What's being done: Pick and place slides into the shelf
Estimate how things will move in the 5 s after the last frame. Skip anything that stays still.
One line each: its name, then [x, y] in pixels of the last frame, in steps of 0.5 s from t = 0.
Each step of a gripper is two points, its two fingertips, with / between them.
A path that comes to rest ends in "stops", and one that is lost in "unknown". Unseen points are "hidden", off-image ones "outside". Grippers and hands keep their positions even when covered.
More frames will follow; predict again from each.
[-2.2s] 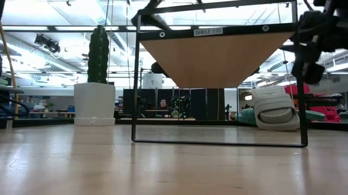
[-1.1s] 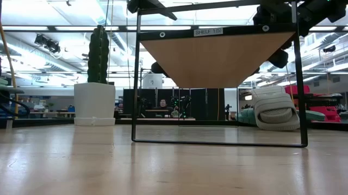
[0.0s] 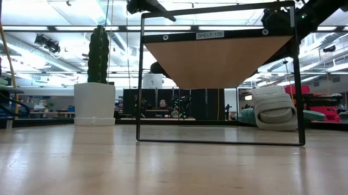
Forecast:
robot's left gripper: [175, 20]/outside [175, 20]/outside [175, 20]/outside [175, 20]/outside [175, 20]/outside [176, 19]/outside [176, 17]/outside [173, 27]/outside outside outside outside
robot's right gripper: [255, 64]/[256, 66] [253, 56]/[254, 60] [251, 65]/[254, 67] [257, 68]/[259, 71] [249, 62]/[252, 65] [251, 67]/[254, 69] [261, 58]/[262, 60] [281, 44]/[282, 47] [282, 44]/[283, 47] [284, 39]/[286, 42] [303, 47]/[307, 50]

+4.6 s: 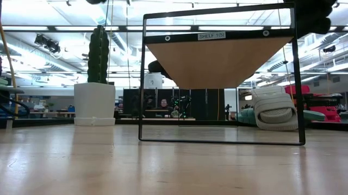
beige slide sandals: [275, 108] [275, 108] [275, 108] [275, 108] [275, 108] [275, 108] [274, 107] [270, 107] [267, 108] stops
black slide sandals: [202, 68] [202, 68] [202, 68] [202, 68] [202, 68] [202, 68] [202, 68] [202, 68] [199, 68] [196, 68] [195, 68]
robot's right gripper: [286, 40]/[288, 43] [304, 50]/[309, 52] [301, 68]/[307, 71] [288, 65]/[294, 70] [269, 74]/[291, 85] [275, 81]/[299, 88] [276, 92]/[301, 96] [274, 97]/[299, 101] [261, 96]/[283, 101] [254, 96]/[274, 101] [257, 99]/[276, 104]

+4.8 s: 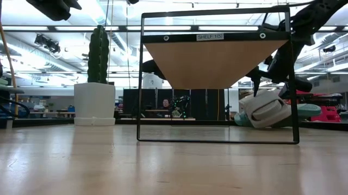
beige slide sandals: [265, 108] [267, 105] [268, 102] [269, 97] [273, 84] [275, 59] [263, 32] [239, 13] [224, 8] [218, 12] [208, 18]
robot's right gripper: [256, 99]/[277, 104] [259, 99]/[275, 103] [262, 98]/[273, 101] [264, 89]/[275, 92] [265, 77]/[276, 80] [265, 50]/[275, 53] [249, 22]/[257, 28] [223, 5]/[228, 14] outside/[209, 12] [200, 2]/[200, 17] [198, 14]/[197, 27]

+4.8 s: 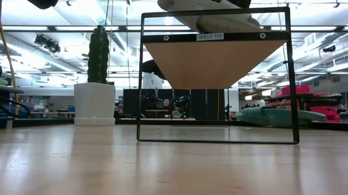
beige slide sandals: [210, 16] [205, 20] [200, 25] [195, 30] [194, 38] [194, 55] stops
robot's right gripper: [198, 10]/[197, 24] [198, 12]/[196, 25] [193, 20]/[191, 32] [190, 27]/[188, 39] [193, 29]/[191, 44] [193, 35]/[191, 49] [192, 38]/[191, 50] [201, 20]/[200, 31] [231, 9]/[230, 21] [267, 14]/[270, 25] [284, 58]/[291, 64]

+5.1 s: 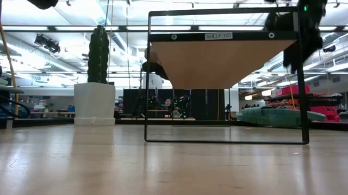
robot's right gripper: [285, 68]/[293, 72] [284, 85]/[293, 85] [282, 86]/[299, 86] [275, 84]/[294, 85] [272, 86]/[288, 87] [275, 94]/[291, 95] [279, 104]/[294, 102] [277, 104]/[290, 102] [276, 104]/[292, 103] [257, 83]/[272, 86] [219, 40]/[231, 47]

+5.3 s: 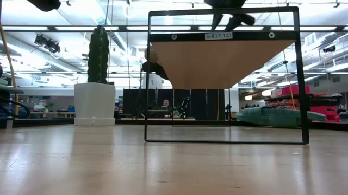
robot's right gripper: [211, 32]/[221, 37] [216, 50]/[223, 50] [234, 59]/[240, 59] [247, 72]/[253, 72] [254, 82]/[260, 81] [258, 88]/[265, 87] [260, 98]/[273, 96] [256, 104]/[272, 102] [260, 105]/[276, 101] [261, 114]/[279, 111] [260, 117]/[278, 115]

